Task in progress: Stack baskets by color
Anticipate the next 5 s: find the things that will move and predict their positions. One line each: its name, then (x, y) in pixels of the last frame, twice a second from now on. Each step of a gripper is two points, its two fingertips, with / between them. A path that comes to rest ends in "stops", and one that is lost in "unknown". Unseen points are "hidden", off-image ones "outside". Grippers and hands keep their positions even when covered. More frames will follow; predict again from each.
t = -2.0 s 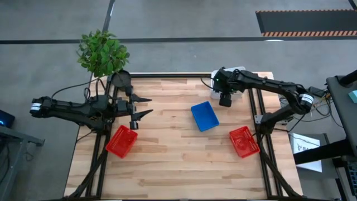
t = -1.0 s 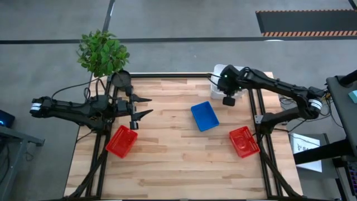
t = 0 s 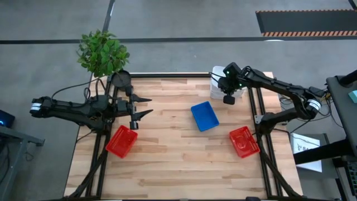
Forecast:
robot's left gripper: (151, 99)/(152, 108) (151, 99)/(152, 108) (151, 99)/(152, 108) (151, 99)/(152, 108) (153, 100)/(155, 109) (168, 107)/(168, 115) (182, 114)/(183, 121) stops
robot's right gripper: (221, 89)/(221, 89) (221, 90)/(222, 87) (223, 89)/(224, 85) (222, 87)/(222, 86) (212, 90)/(212, 90) (209, 109)/(209, 109) (208, 110)/(208, 110) (206, 115)/(206, 115) (205, 115)/(205, 115) (205, 129)/(205, 129) (204, 129)/(204, 129)

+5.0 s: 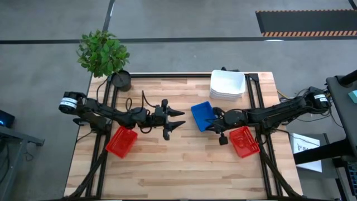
red basket: (244, 142) (244, 142) (244, 142) (244, 142) (244, 142) (244, 142) (243, 142) (237, 142) (223, 144) (209, 146) (203, 147)
robot's left gripper: (184, 113)/(185, 121) (184, 116)/(185, 123) (183, 117)/(184, 124) (183, 118)/(184, 125) (184, 118)/(184, 125) (186, 116)/(187, 123) (186, 116)/(187, 123) (186, 116)/(187, 123) (186, 128)/(185, 136) (184, 137)/(183, 145) (184, 137)/(183, 145)
robot's right gripper: (204, 129)/(204, 129) (206, 129)/(206, 125) (213, 133)/(211, 128) (216, 136)/(215, 133) (233, 146)/(233, 142) (242, 155)/(243, 152) (237, 153)/(239, 149) (235, 150)/(235, 149) (224, 156)/(224, 156) (213, 152)/(213, 152) (217, 151)/(215, 148)

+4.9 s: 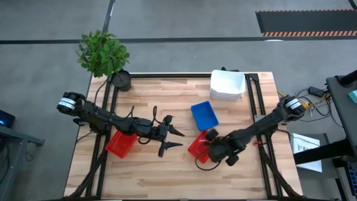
red basket: (203, 147) (204, 147) (204, 147) (204, 147) (204, 147) (205, 146) (205, 146) (205, 146) (205, 146) (202, 146) (179, 146)
robot's left gripper: (184, 136)/(183, 144) (192, 145)/(191, 153) (196, 156)/(194, 163) (200, 156)/(197, 163) (201, 154)/(199, 161) (201, 156)/(200, 159) (200, 157)/(200, 158) (201, 153)/(198, 161) (201, 155)/(199, 161) (200, 158)/(200, 158) (176, 166)/(176, 166)
robot's right gripper: (216, 151)/(213, 148) (216, 149)/(215, 146) (218, 144)/(217, 142) stops

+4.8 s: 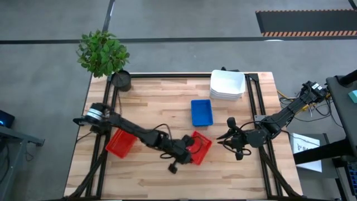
red basket: (197, 148) (153, 144) (126, 141) (125, 141) (125, 141) (124, 142) (124, 142) (123, 142) (123, 142) (125, 139) (127, 137)
robot's left gripper: (194, 162)/(194, 162) (143, 160)/(143, 160) (126, 160)/(126, 160) (125, 156)/(124, 157) (125, 153)/(124, 160) (128, 154)/(132, 159) (138, 152)/(144, 156) (134, 148)/(139, 153) (131, 147)/(134, 150) (132, 148)/(133, 148) (135, 140)/(135, 140)

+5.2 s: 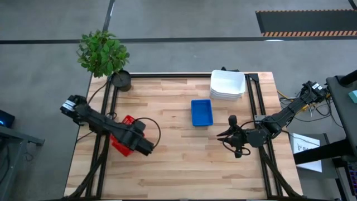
red basket: (127, 136) (128, 138) (130, 140) stops
robot's left gripper: (135, 139)/(135, 139) (133, 146)/(133, 146) (135, 147)/(135, 147) (134, 147)/(135, 148) (157, 149)/(158, 153) (168, 143)/(168, 143) (148, 126)/(148, 126) (143, 126)/(143, 126) stops
robot's right gripper: (218, 139)/(217, 136) (218, 139)/(217, 136) (218, 139)/(217, 137) (218, 139)/(217, 137) (217, 143)/(217, 140) (213, 131)/(213, 129) (221, 122)/(221, 119) (225, 116)/(225, 114) (226, 115)/(226, 112) stops

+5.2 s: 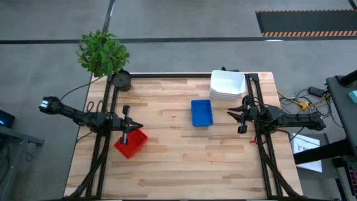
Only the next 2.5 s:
robot's left gripper: (144, 126)/(144, 126) (145, 127)/(145, 127) (145, 128)/(145, 128) (146, 129)/(146, 129) (148, 131)/(148, 131) (148, 133)/(148, 133)

